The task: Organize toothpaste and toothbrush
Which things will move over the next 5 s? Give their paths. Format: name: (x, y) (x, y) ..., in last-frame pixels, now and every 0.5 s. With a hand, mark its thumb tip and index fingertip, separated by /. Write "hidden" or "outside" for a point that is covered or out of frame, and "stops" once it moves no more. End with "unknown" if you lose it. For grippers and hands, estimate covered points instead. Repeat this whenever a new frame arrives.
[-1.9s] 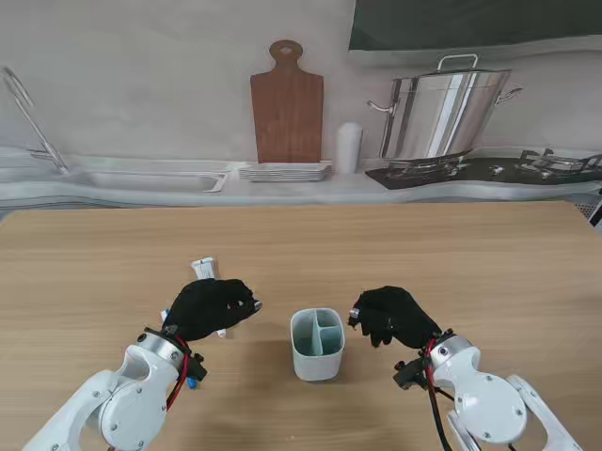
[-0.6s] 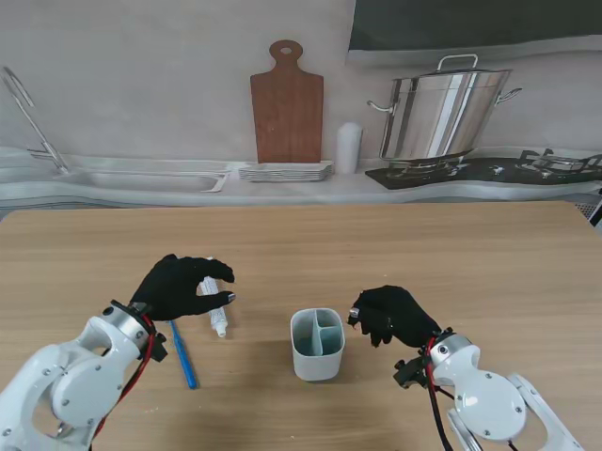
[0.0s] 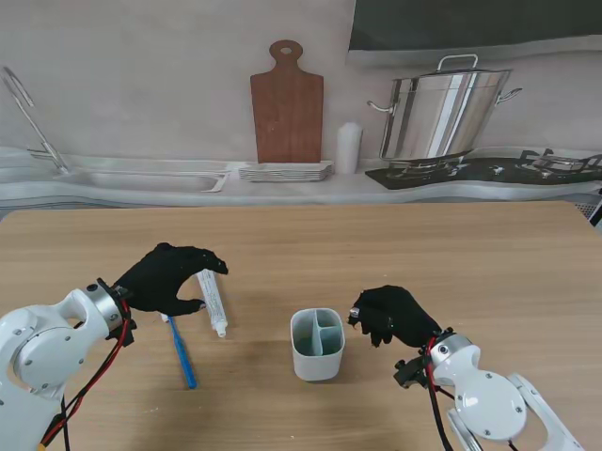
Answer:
white toothpaste tube: (212, 296) (212, 296) (212, 296) (212, 296) (212, 296) (210, 297) (201, 300) (192, 300) (186, 287) (196, 271) (228, 261)
left black-gloved robot hand: (204, 304)/(226, 272) (198, 327)/(230, 297) (200, 327)/(232, 305) (202, 328)/(233, 312) (207, 325)/(232, 314) (212, 321)/(232, 313) (210, 322)/(230, 312) (205, 321)/(226, 307) (203, 303)/(224, 284) (215, 278)/(230, 253) (247, 261)/(253, 231)
right black-gloved robot hand: (353, 313)/(352, 325) (353, 313)/(352, 325) (353, 313)/(352, 326) (353, 313)/(352, 326) (353, 313)/(352, 326) (353, 313)/(352, 326) (353, 313)/(352, 326) (353, 313)/(352, 326) (353, 311)/(351, 322) (355, 304)/(352, 304) (371, 297)/(363, 280)

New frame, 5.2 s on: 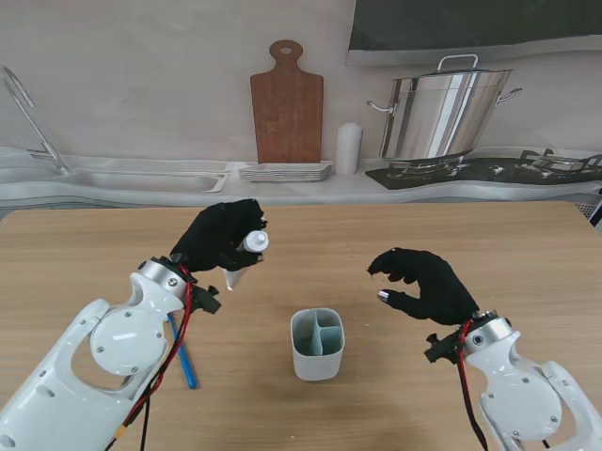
white toothpaste tube: (243, 258) (281, 263) (296, 281) (302, 292) (304, 298) (305, 305) (306, 314) (305, 317) (305, 315) stops
left black-gloved robot hand: (262, 257)/(264, 225) (296, 260)/(292, 224) (309, 274)/(301, 239) (312, 285)/(306, 250) (315, 290)/(310, 256) (316, 297)/(313, 264) (317, 305)/(314, 274) (315, 308)/(314, 278) (314, 304)/(316, 275) (312, 294)/(313, 273) (309, 284)/(308, 264)
right black-gloved robot hand: (379, 295)/(370, 272) (389, 297)/(378, 268) (392, 299)/(380, 268) (392, 300)/(380, 269) (392, 301)/(381, 271) (393, 302)/(381, 272) stops

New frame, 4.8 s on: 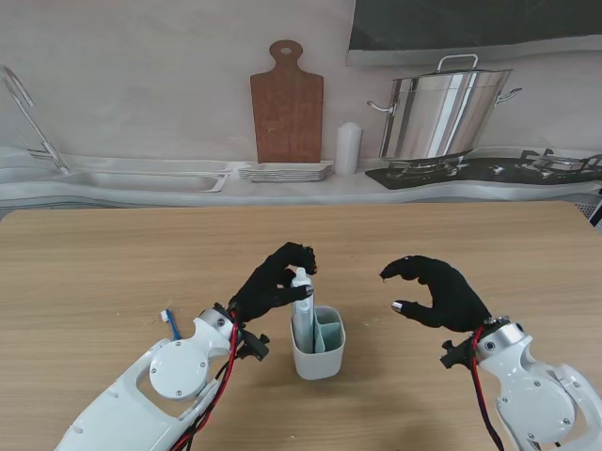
blue toothbrush: (180, 350) (180, 350) (180, 350) (180, 350) (180, 350) (181, 349) (185, 342) (187, 341) stops
left black-gloved robot hand: (312, 289)/(313, 271) (301, 273)/(299, 250) (262, 271)/(258, 241) (218, 335)/(215, 313) (199, 370)/(200, 354) (198, 373)/(198, 360) (193, 367)/(193, 354) (195, 372)/(197, 358) (189, 364)/(190, 353) (182, 358)/(187, 337) (180, 364)/(185, 338)

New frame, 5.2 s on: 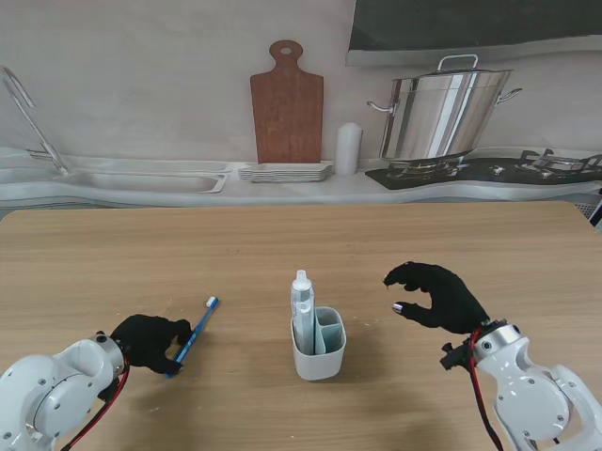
blue toothbrush: (191, 338) (199, 336) (198, 335) (198, 339) (201, 345) (201, 342) (198, 338) (197, 335) (197, 331) (197, 325) (203, 300)
left black-gloved robot hand: (181, 368)/(184, 341) (168, 345)/(181, 332) (165, 343)/(174, 331) (165, 346)/(174, 335) (167, 348)/(177, 335) (168, 346)/(176, 333) (168, 345)/(174, 330) (167, 345)/(173, 330) (167, 343)/(171, 328) (168, 340)/(170, 326) (177, 321)/(179, 306)
right black-gloved robot hand: (393, 307)/(385, 283) (393, 307)/(385, 284) (394, 307)/(386, 285) (395, 308)/(386, 285) (395, 308)/(387, 286) (396, 309)/(387, 286) (395, 309)/(388, 287) (396, 309)/(388, 287) (397, 307)/(390, 286) (399, 304)/(393, 283) (397, 294)/(390, 267)

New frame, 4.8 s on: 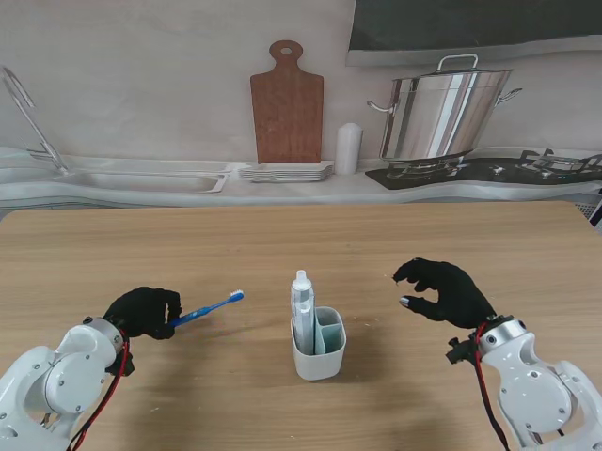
blue toothbrush: (198, 313) (210, 278) (229, 241) (246, 228) (264, 236) (275, 240) (281, 243) (284, 241) (285, 241) (289, 242) (292, 245)
left black-gloved robot hand: (172, 332)/(174, 317) (185, 302)/(187, 287) (207, 271)/(209, 255) (229, 256)/(230, 240) (246, 267)/(247, 247) (257, 269)/(259, 250) (263, 271)/(265, 252) (266, 270)/(267, 251) (267, 270)/(268, 252) (270, 271)/(270, 253) (273, 272)/(274, 255)
right black-gloved robot hand: (401, 301)/(394, 279) (389, 281)/(382, 245) (361, 280)/(352, 229) (324, 272)/(312, 216) (293, 267)/(285, 211) (282, 273)/(272, 218) (277, 270)/(266, 221) (275, 256)/(270, 234) (276, 255)/(272, 236) (278, 255)/(274, 239) (282, 256)/(277, 241)

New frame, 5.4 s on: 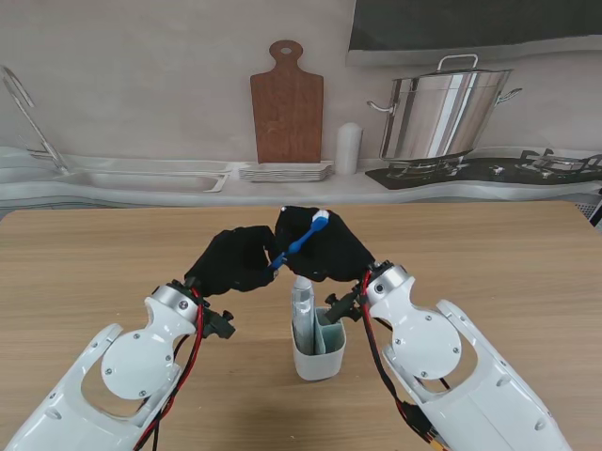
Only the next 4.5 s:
blue toothbrush: (293, 248) (297, 247) (305, 244) (312, 240) (317, 234) (337, 219) (370, 212) (398, 229) (409, 256) (404, 277)
left black-gloved robot hand: (276, 273)/(276, 256) (279, 271)/(279, 252) (281, 270)/(281, 237) (282, 268)/(283, 226) (281, 266)/(284, 224) (279, 264)/(283, 218) (278, 262)/(281, 212) (281, 263)/(284, 211) (286, 264)/(289, 208) (288, 262)/(290, 205)
right black-gloved robot hand: (284, 257)/(279, 243) (287, 255)/(282, 243) (298, 244)/(288, 245) (309, 233)/(294, 244) (314, 226)/(300, 237) (334, 209)/(320, 221) (367, 200)/(352, 213) (395, 217)/(381, 231) (406, 244)/(392, 259) (400, 265)/(387, 280)

